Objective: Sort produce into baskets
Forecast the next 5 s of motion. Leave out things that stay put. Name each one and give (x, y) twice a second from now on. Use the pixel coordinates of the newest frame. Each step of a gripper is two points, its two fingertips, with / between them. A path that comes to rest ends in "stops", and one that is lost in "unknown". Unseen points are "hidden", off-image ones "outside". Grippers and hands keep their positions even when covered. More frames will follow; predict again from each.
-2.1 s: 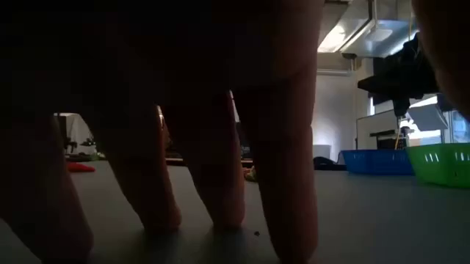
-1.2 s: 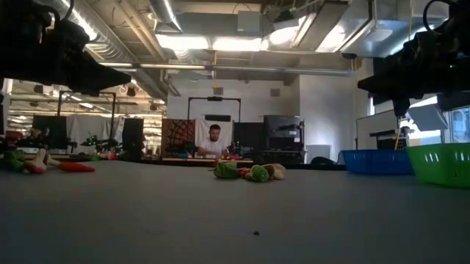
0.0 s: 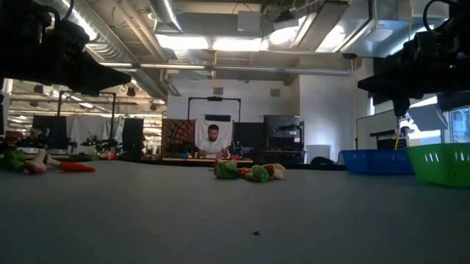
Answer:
robot's left gripper: (131, 79)/(131, 79) (134, 58)/(134, 58) (132, 64)/(132, 63) (132, 45)/(132, 45) (141, 56)/(139, 48) (171, 61)/(171, 50) (203, 83)/(205, 74) (232, 119)/(235, 111) (233, 166)/(237, 162) (232, 171)/(235, 171) (231, 173)/(233, 173)
robot's right gripper: (359, 87)/(358, 88) (359, 87)/(358, 88) (359, 87)/(358, 88) (359, 87)/(358, 88) (358, 71)/(358, 72) (358, 72)/(358, 73) (358, 74)/(358, 75) (358, 75)/(358, 76) (358, 77)/(358, 78) stops

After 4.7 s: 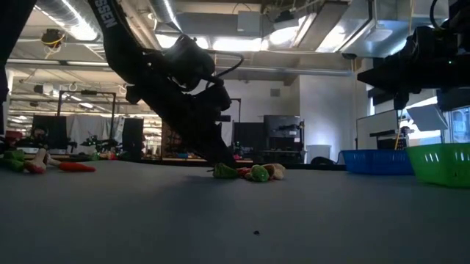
small red chili pepper: (243, 172) hidden hidden hidden (250, 136) (265, 77) (275, 44) (277, 36) (276, 34) stops
green pepper with stem: (225, 172) (232, 172) stops
robot's left gripper: (232, 172)/(235, 172) (231, 176)/(232, 174) (228, 176)/(230, 176) (230, 175)/(230, 176) (244, 137)/(244, 137) (263, 76)/(264, 75) (272, 43)/(273, 41) (272, 44)/(273, 41) (273, 36)/(273, 33) (272, 37)/(273, 34) (271, 39)/(274, 30)
robot's right gripper: (358, 79)/(358, 80) (358, 79)/(358, 80) (358, 79)/(358, 80) (358, 79)/(358, 80) (358, 78)/(358, 79) (361, 55)/(355, 71) (340, 44)/(334, 63) (307, 22)/(301, 41) (273, 18)/(270, 32) (271, 25)/(270, 27) (271, 25)/(270, 28)

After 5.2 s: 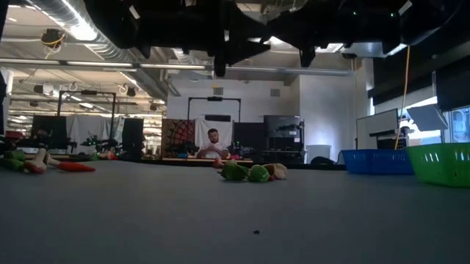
small red chili pepper: (273, 31) (297, 74) (341, 112) (358, 136) (365, 150) hidden hidden hidden hidden hidden hidden
robot's left gripper: (271, 49)/(274, 36) (258, 93)/(262, 83) stops
robot's right gripper: (267, 27)/(267, 30) (296, 73)/(297, 73) (338, 112)/(339, 112) (354, 134)/(356, 133) (362, 154)/(364, 153) (359, 155)/(364, 153) (322, 117)/(326, 120) (299, 94)/(299, 99) (281, 115)/(280, 119) (280, 164)/(279, 165) (276, 171)/(275, 171)

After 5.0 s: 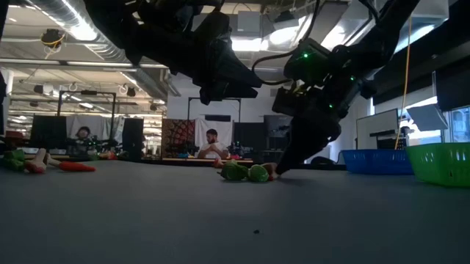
white garlic bulb: (275, 171) (274, 171) (305, 127) (371, 113) (408, 119) (427, 136) (436, 150) hidden hidden hidden hidden
robot's left gripper: (257, 95)/(261, 86) (257, 95)/(261, 86) (256, 97)/(260, 88) (256, 97)/(260, 88) (256, 97)/(260, 89) (256, 97)/(260, 89) (256, 97)/(260, 89) (256, 97)/(260, 89) (256, 97)/(260, 89) (255, 98)/(259, 90) (249, 108)/(253, 100)
robot's right gripper: (276, 171)/(275, 171) (277, 168)/(277, 168) (311, 125)/(310, 125) (373, 105)/(372, 106) (428, 111)/(428, 112) (439, 137)/(440, 138) (435, 152)/(435, 152) (431, 150)/(433, 153) (384, 97)/(385, 105) (310, 82)/(311, 90) (287, 123)/(289, 134)

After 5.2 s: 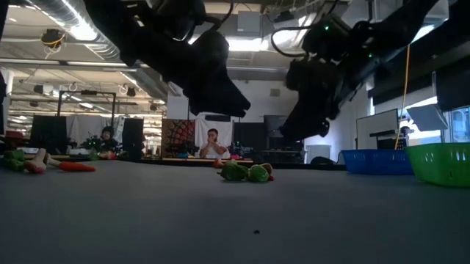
beige garlic bulb: (265, 170) (264, 170) (263, 169) (261, 169) (262, 169) (263, 170) (267, 162) (272, 152) (339, 113) (410, 109) (428, 130)
robot's right gripper: (279, 133)/(281, 142) (268, 157)/(270, 162) (263, 159)/(264, 165) (265, 173)/(265, 173) (267, 158)/(267, 165) (260, 158)/(260, 161) (258, 167)/(258, 167) (272, 144)/(272, 144) (343, 108)/(343, 109) (412, 106)/(412, 106) (438, 124)/(438, 124)

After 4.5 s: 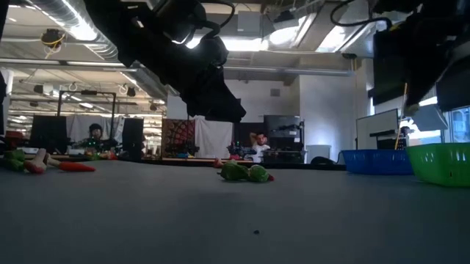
beige garlic bulb: (410, 109) (428, 130) (439, 142) hidden hidden hidden hidden hidden hidden hidden hidden
red chili pepper: (265, 177) (265, 177) (265, 177) (265, 177) (265, 177) (265, 177) (265, 177) (265, 177) (264, 173) (263, 167) (299, 137)
robot's right gripper: (412, 106)/(412, 106) (438, 124)/(438, 124) (448, 157)/(448, 158) (449, 164)/(450, 167) (374, 82)/(374, 92) (310, 93)/(311, 97) (276, 152)/(278, 151) (254, 166)/(258, 165) (256, 179)/(258, 178) (262, 166)/(263, 166) (302, 123)/(302, 123)

